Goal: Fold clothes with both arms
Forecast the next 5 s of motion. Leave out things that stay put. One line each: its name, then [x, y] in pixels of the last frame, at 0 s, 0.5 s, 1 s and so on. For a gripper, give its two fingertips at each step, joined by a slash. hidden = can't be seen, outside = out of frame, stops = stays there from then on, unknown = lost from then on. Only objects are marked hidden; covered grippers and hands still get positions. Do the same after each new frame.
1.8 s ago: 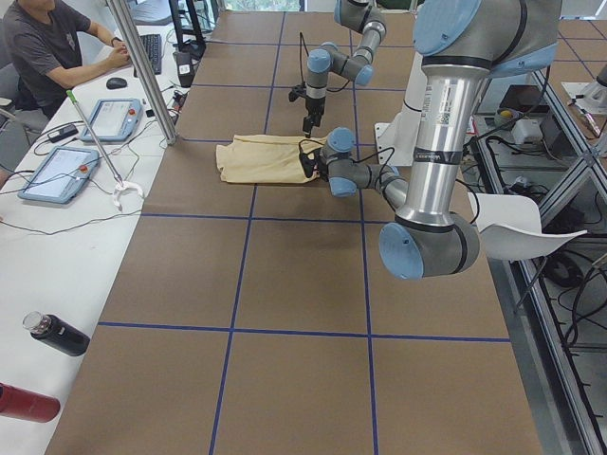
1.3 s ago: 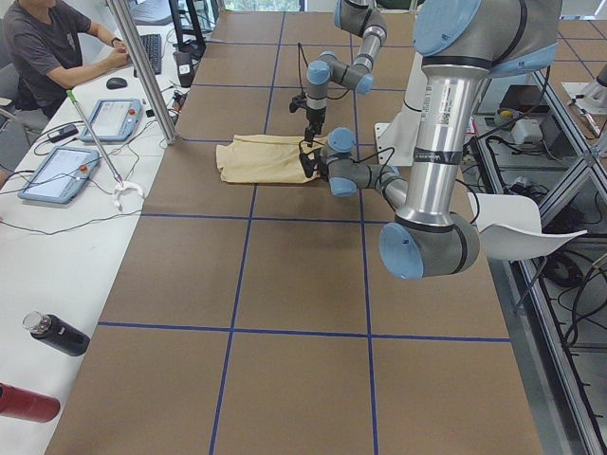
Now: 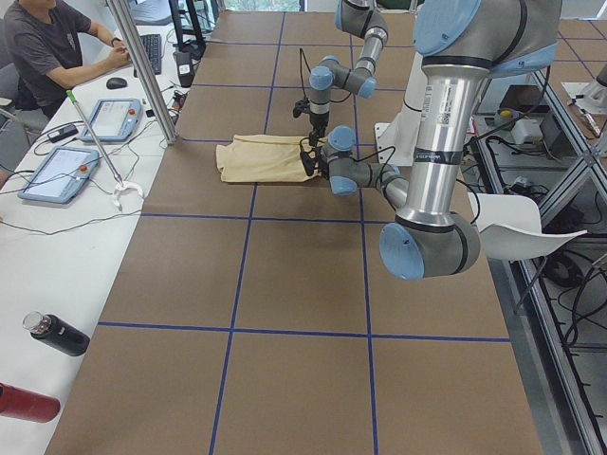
yellow garment: [270, 159] [270, 159] [270, 158] [270, 158] [270, 158] [271, 158] [277, 155] [286, 152] [290, 150] stops
robot's left gripper: [319, 171]/[319, 171] [319, 171]/[319, 170] [319, 169]/[319, 168] [319, 169]/[319, 168] [320, 169]/[319, 169] [320, 167]/[320, 167] [324, 162]/[324, 161] [340, 156]/[340, 155] [355, 144]/[355, 143] [343, 131]/[342, 130] [317, 126]/[317, 126]
robot's right gripper: [315, 151]/[322, 139] [315, 151]/[322, 139] [315, 151]/[322, 140] [316, 150]/[321, 143] [317, 148]/[318, 146] [317, 145]/[318, 144] [321, 137]/[322, 137] [332, 129]/[333, 128] [341, 125]/[341, 124] [318, 114]/[319, 113] [297, 120]/[298, 119]

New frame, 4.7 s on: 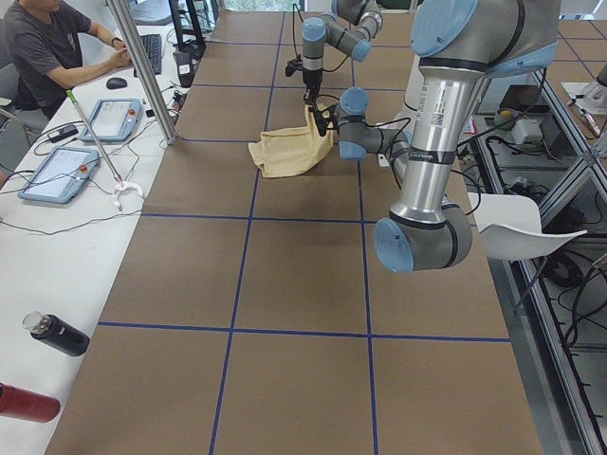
yellow garment: [295, 147] [289, 150] [283, 154] [279, 155] [279, 155] stops
robot's left gripper: [335, 128]/[335, 128] [307, 128]/[307, 128] [283, 144]/[282, 144] [276, 148]/[276, 148] [274, 150]/[274, 149] [272, 155]/[271, 154] [271, 155]/[270, 151] [271, 160]/[264, 143] [260, 168]/[252, 146] [253, 184]/[247, 162] [254, 192]/[248, 169]
robot's right gripper: [311, 112]/[312, 112] [291, 124]/[292, 123] [282, 126]/[283, 125] [271, 126]/[272, 126] [269, 128]/[269, 127] [267, 130]/[268, 130] [265, 132]/[268, 128] [258, 128]/[266, 119] [266, 131]/[272, 121] [290, 149]/[291, 136] [289, 155]/[288, 141]

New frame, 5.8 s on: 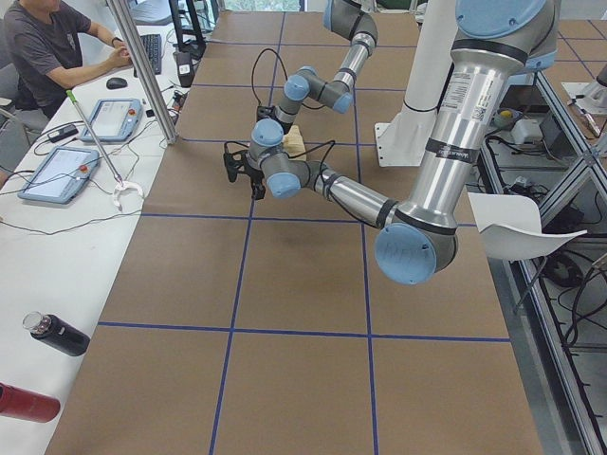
robot's right gripper: [264, 159]/[264, 143] [246, 154]/[246, 139] [253, 147]/[254, 131] [275, 153]/[278, 138] [279, 157]/[282, 142] [268, 155]/[270, 140] [254, 152]/[257, 138] [245, 146]/[248, 132] [249, 149]/[251, 135] [261, 154]/[262, 139] [259, 157]/[259, 143]

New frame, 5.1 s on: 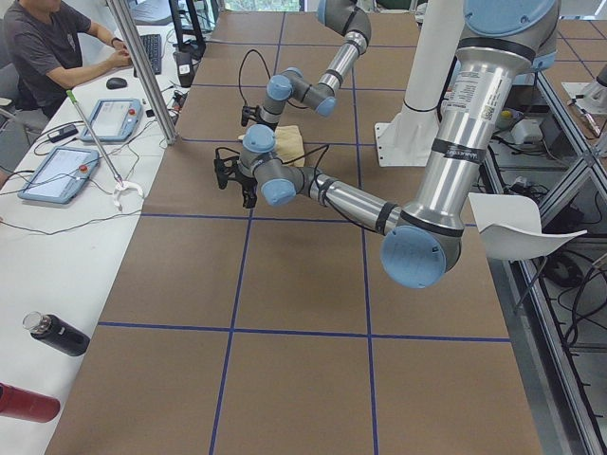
robot's left gripper: [245, 205]/[240, 182] [245, 206]/[240, 182] [245, 206]/[240, 183] [240, 206]/[236, 182] [230, 205]/[227, 180] [220, 199]/[219, 172] [224, 218]/[224, 191] [223, 238]/[231, 212] [210, 265]/[227, 240] [206, 306]/[228, 281] [229, 335]/[246, 305]
robot's right gripper: [258, 158]/[259, 143] [254, 160]/[255, 145] [250, 159]/[251, 144] [239, 142]/[241, 128] [234, 101]/[236, 87] [237, 71]/[239, 58] [247, 48]/[250, 37] [265, 30]/[265, 19] [279, 22]/[277, 12] [283, 20]/[281, 10] [287, 24]/[286, 16]

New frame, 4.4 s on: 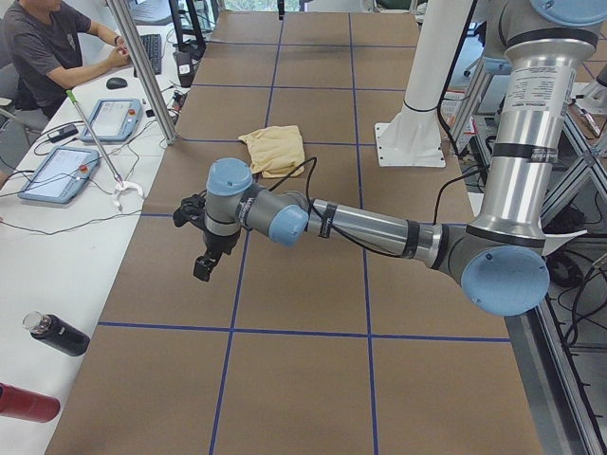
robot's left gripper: [205, 294]/[227, 270] [225, 334]/[242, 304] [237, 332]/[252, 302] [258, 331]/[269, 300] [260, 331]/[271, 299] [257, 327]/[269, 296] [255, 326]/[267, 294] stops
robot's right gripper: [282, 20]/[281, 10] [286, 23]/[285, 15] [290, 26]/[289, 18] [292, 26]/[292, 18] [293, 18]/[294, 10] [297, 5]/outside [302, 7]/outside stops

